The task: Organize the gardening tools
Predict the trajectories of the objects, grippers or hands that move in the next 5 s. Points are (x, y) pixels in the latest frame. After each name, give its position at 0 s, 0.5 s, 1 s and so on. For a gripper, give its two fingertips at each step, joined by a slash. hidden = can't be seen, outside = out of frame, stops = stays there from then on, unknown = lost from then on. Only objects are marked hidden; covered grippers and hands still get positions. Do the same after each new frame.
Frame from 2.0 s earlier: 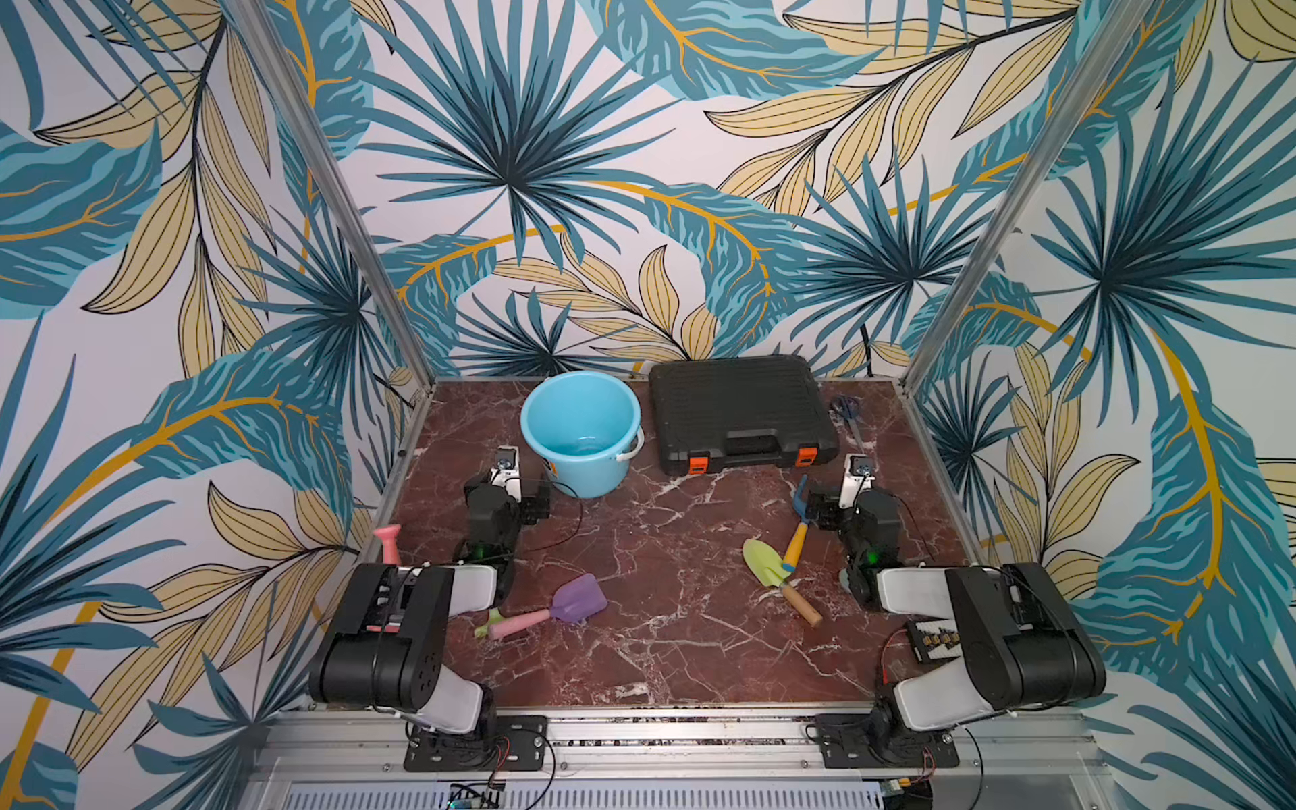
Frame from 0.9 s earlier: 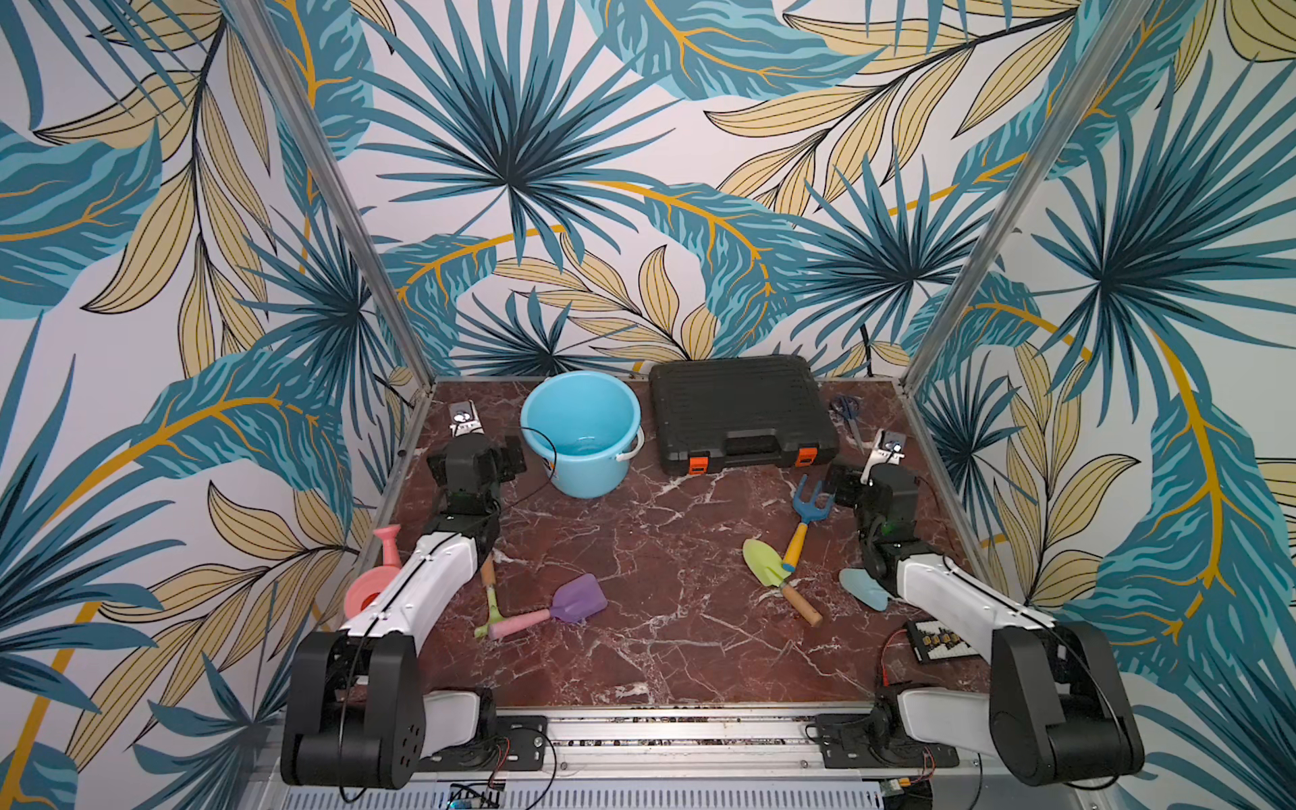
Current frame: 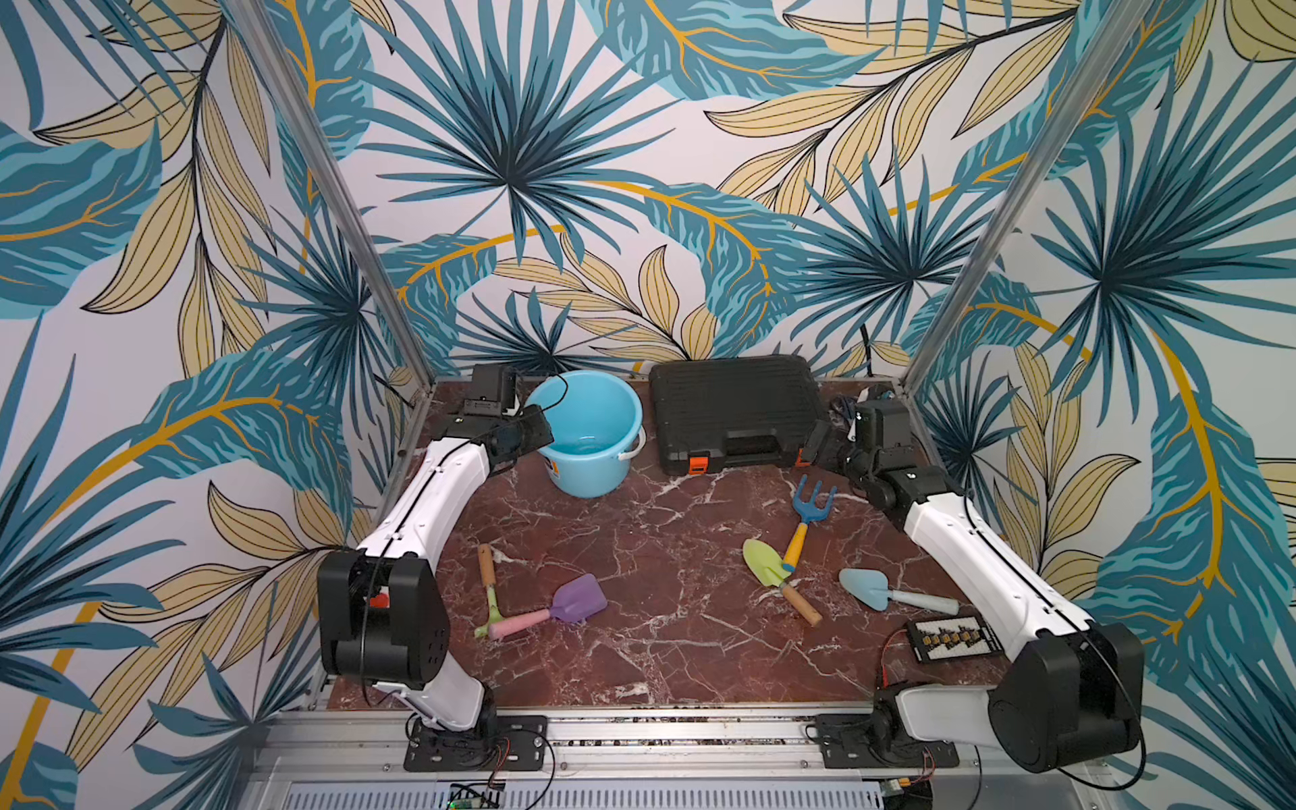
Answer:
light blue bucket: (583, 431) (604, 422) (605, 414) stops
pink watering can: (379, 601) (379, 601) (379, 601) (381, 602) (394, 605) (399, 604) (397, 600) (410, 577) (413, 571) (407, 572) (398, 572)
robot's left gripper: (530, 438)/(551, 428) (557, 424)/(568, 417) (556, 414)/(562, 409) (542, 414)/(568, 391) (437, 447)/(482, 408) (349, 618)/(393, 559) (346, 661)/(382, 601) (373, 624)/(405, 567) (386, 612)/(415, 557) (364, 649)/(391, 588) (343, 643)/(373, 581)
robot's right gripper: (810, 433)/(858, 450) (798, 442)/(847, 456) (791, 444)/(841, 458) (785, 446)/(835, 458) (735, 445)/(783, 447) (695, 445)/(742, 441) (696, 447)/(743, 442) (699, 448)/(746, 443) stops

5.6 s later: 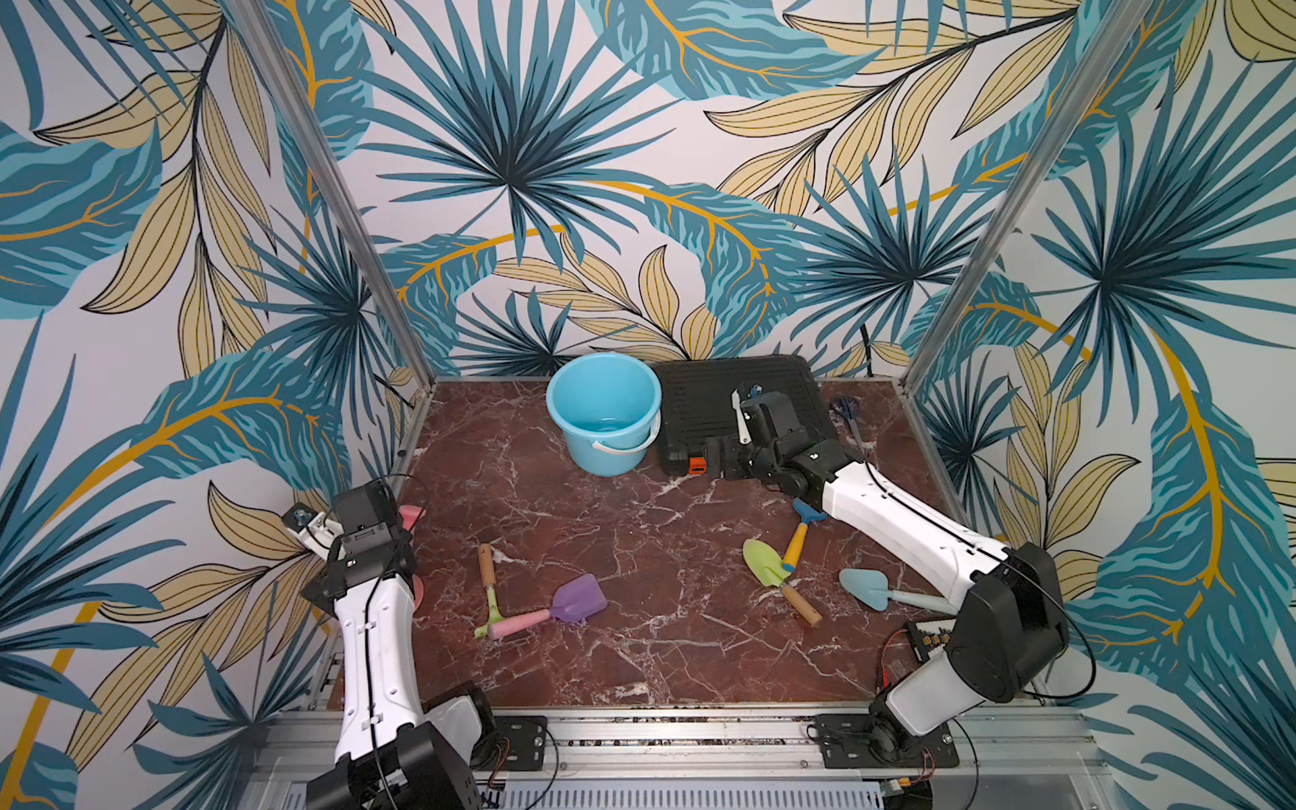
robot's left gripper: (323, 593)/(368, 541) (330, 613)/(364, 556) (345, 612)/(374, 553) (358, 600)/(388, 544) (340, 585)/(379, 531) (325, 588)/(351, 531) (347, 611)/(363, 551) (365, 625)/(384, 564) (355, 623)/(380, 574) (373, 626)/(399, 584) (391, 607)/(415, 576)

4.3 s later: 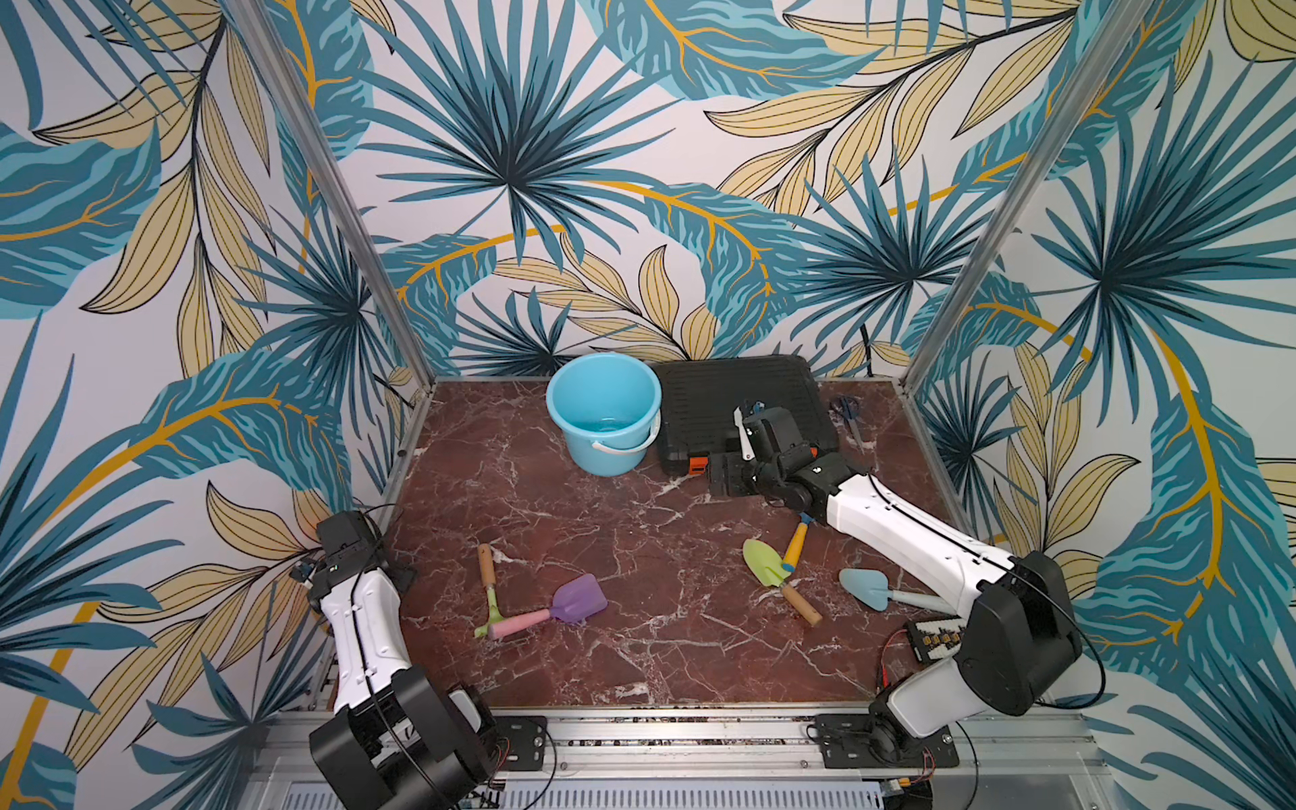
pink watering can: (369, 579) (364, 573) (377, 560) (400, 532) (470, 450) (512, 428) stops
robot's left gripper: (366, 632)/(393, 587) (385, 610)/(409, 576) (404, 594)/(419, 578) (430, 572)/(439, 565) (482, 478)/(491, 474) (515, 455)/(523, 453) (514, 458)/(522, 457) (490, 455)/(537, 450) (459, 483)/(509, 461) (458, 472)/(505, 440) (490, 425)/(539, 400)
robot's right gripper: (708, 470)/(756, 465) (709, 472)/(756, 468) (711, 478)/(759, 474) (713, 481)/(761, 478) (719, 477)/(767, 475) (723, 470)/(771, 468) (720, 475)/(769, 473) (725, 479)/(775, 479) (759, 512)/(803, 518) (780, 538)/(811, 548) (789, 550)/(800, 554)

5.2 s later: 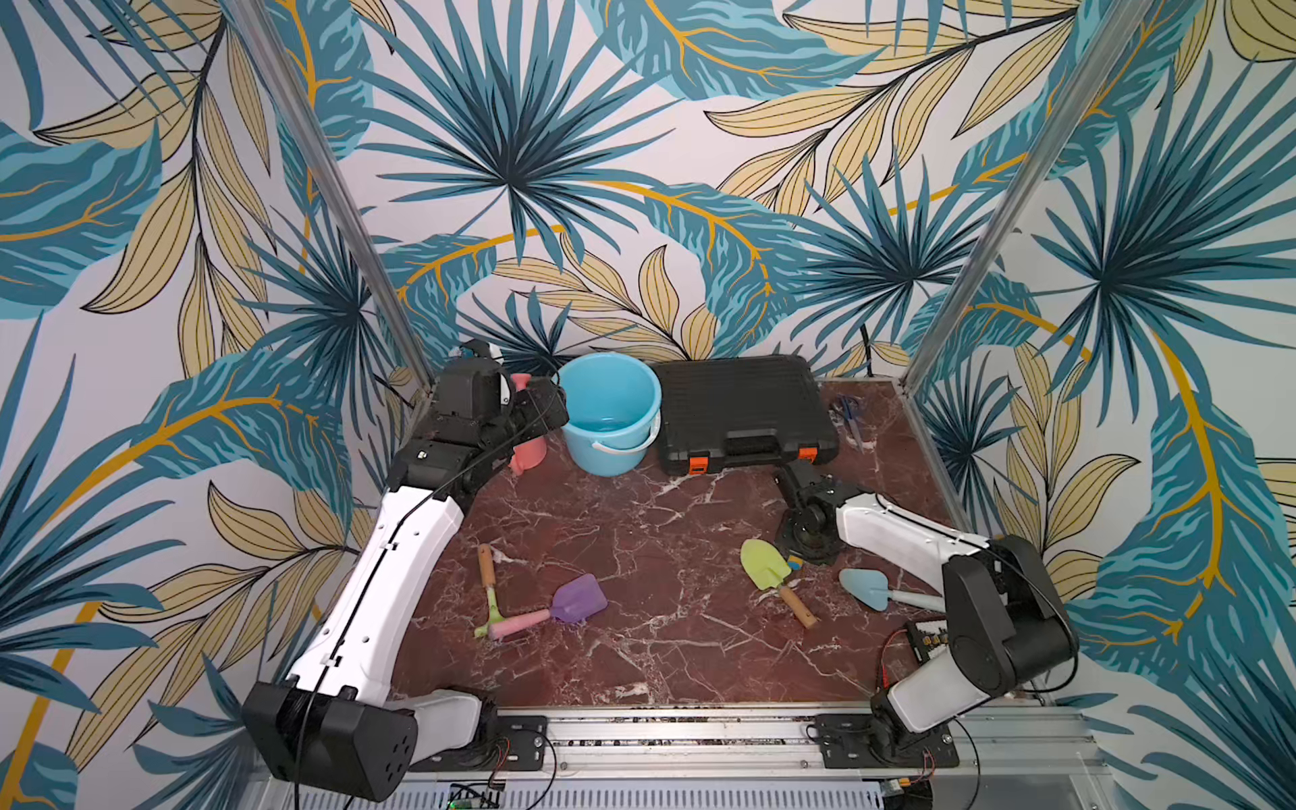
blue hand rake with yellow handle: (808, 526) (795, 441) (732, 426) (687, 424) (667, 418) (613, 377) (607, 364) (607, 393) stops
robot's left gripper: (514, 415)/(562, 393) (584, 401)/(627, 388) (646, 417)/(671, 411) (663, 410)/(667, 409) (656, 404)/(658, 404) (588, 337)/(590, 336) (606, 345)/(608, 345) (598, 373)/(625, 373) (578, 369)/(622, 364) (567, 403)/(611, 391) (567, 403)/(611, 391)
robot's right gripper: (794, 545)/(806, 550) (781, 492)/(794, 494) (712, 473)/(724, 471) (693, 480)/(705, 476) (679, 483)/(729, 467) (692, 480)/(744, 466) (699, 478)/(753, 465) (709, 477)/(763, 467) (790, 499)/(847, 509) (858, 571)/(909, 605) (823, 556)/(863, 592)

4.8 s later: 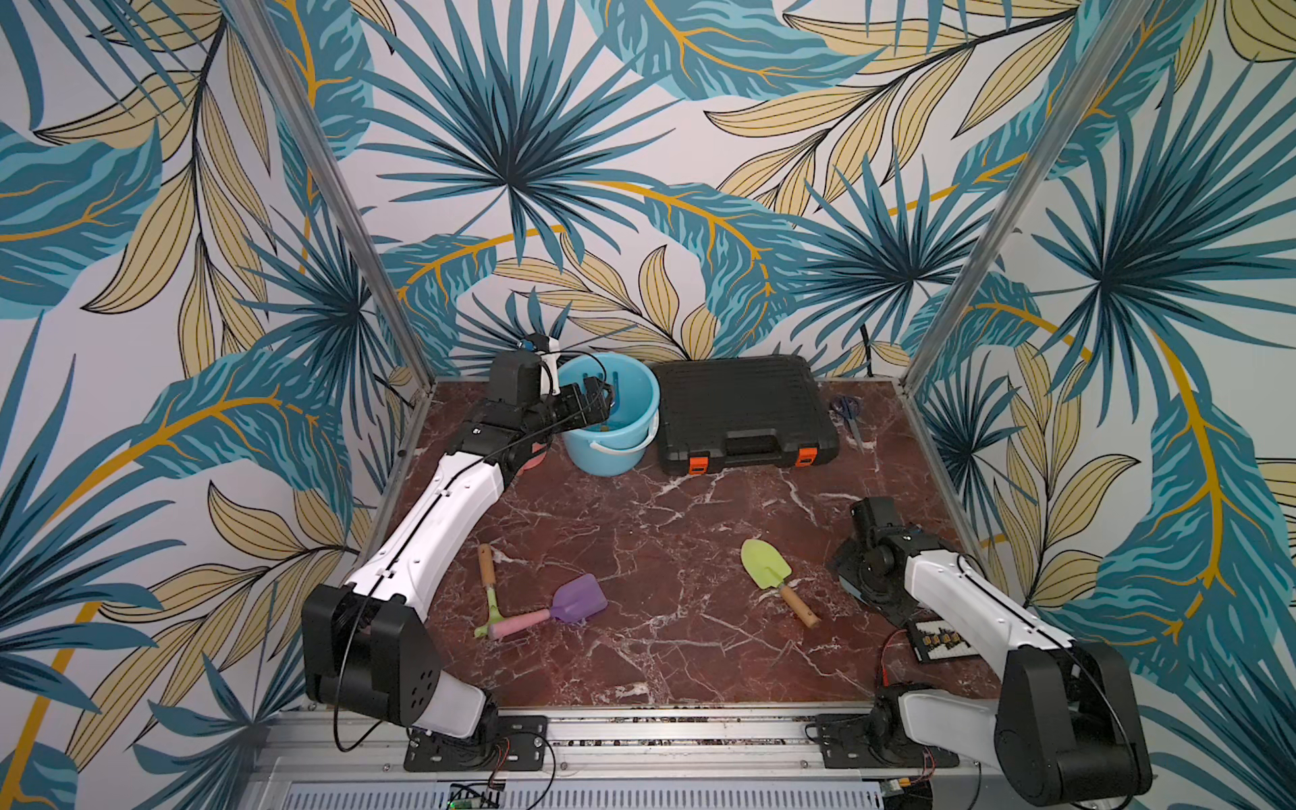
light blue trowel: (891, 593) (889, 599) (890, 596) (891, 592) (878, 580) (875, 568) (873, 569) (870, 568) (867, 573) (865, 575) (859, 552)
robot's left gripper: (568, 403)/(611, 391) (566, 405)/(610, 392) (566, 407)/(610, 394) (569, 408)/(612, 395) (570, 408)/(613, 395) (570, 411)/(612, 398) (565, 410)/(609, 398) (560, 411)/(605, 400) (562, 412)/(606, 400) (561, 414)/(605, 400) (529, 426)/(575, 406)
robot's right gripper: (842, 569)/(886, 606) (805, 533)/(841, 569) (853, 526)/(896, 562) (858, 554)/(900, 592) (829, 543)/(864, 583) (809, 511)/(846, 547) (849, 516)/(892, 548) (806, 492)/(843, 520) (789, 528)/(826, 555) (818, 561)/(843, 586) (829, 560)/(839, 570)

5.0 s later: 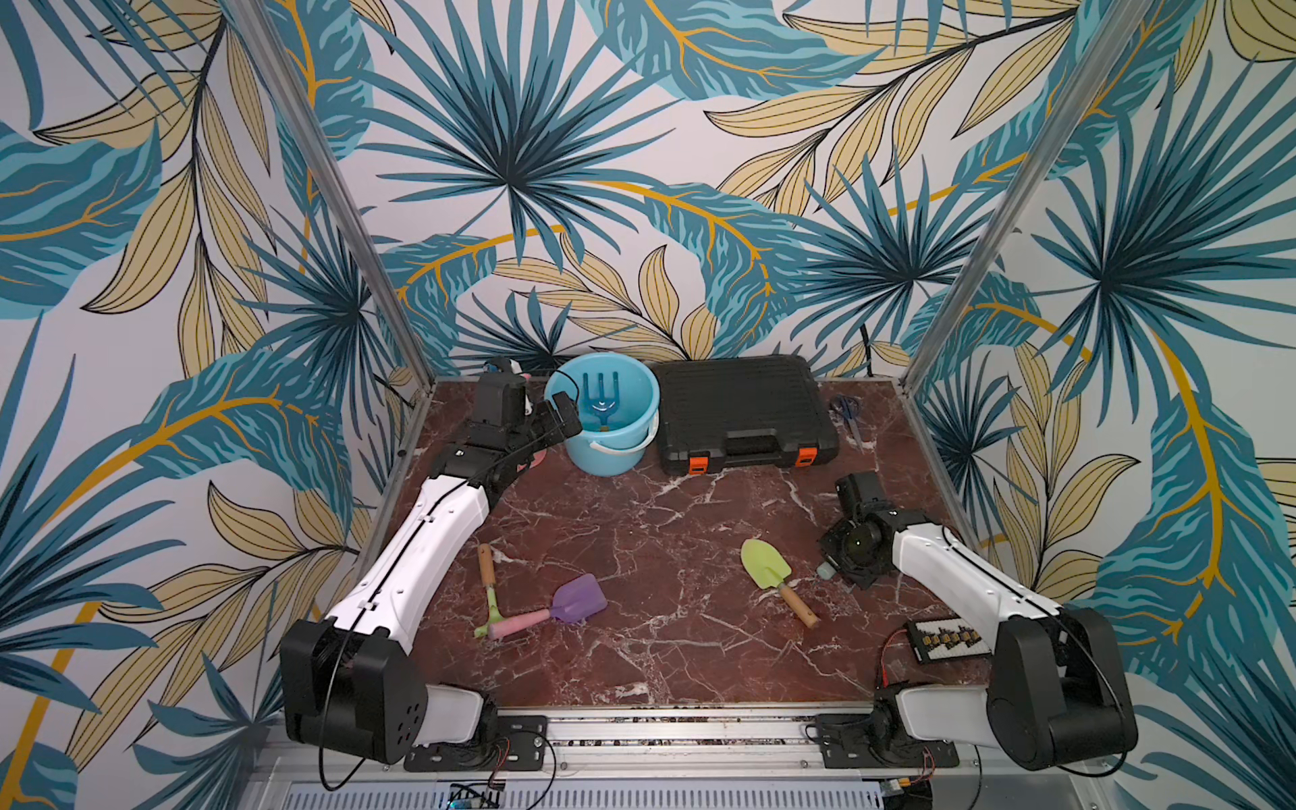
light blue trowel: (859, 551) (787, 443) (703, 434) (660, 450) (652, 447) (587, 385) (587, 346) (614, 385) (610, 397) stops
robot's left gripper: (529, 426)/(575, 406) (569, 418)/(603, 403) (623, 415)/(644, 414) (636, 423)/(650, 423) (639, 422)/(640, 422) (570, 352)/(571, 352) (566, 309)/(567, 310) (620, 347)/(621, 348) (596, 346)/(636, 364) (504, 360)/(560, 360) (457, 505)/(509, 478)
robot's right gripper: (830, 557)/(840, 567) (783, 475)/(795, 479) (698, 484)/(709, 481) (671, 497)/(682, 492) (664, 500)/(703, 482) (688, 491)/(740, 474) (691, 491)/(743, 478) (694, 491)/(747, 478) (692, 491)/(744, 478) (678, 492)/(728, 477) (667, 496)/(716, 481)

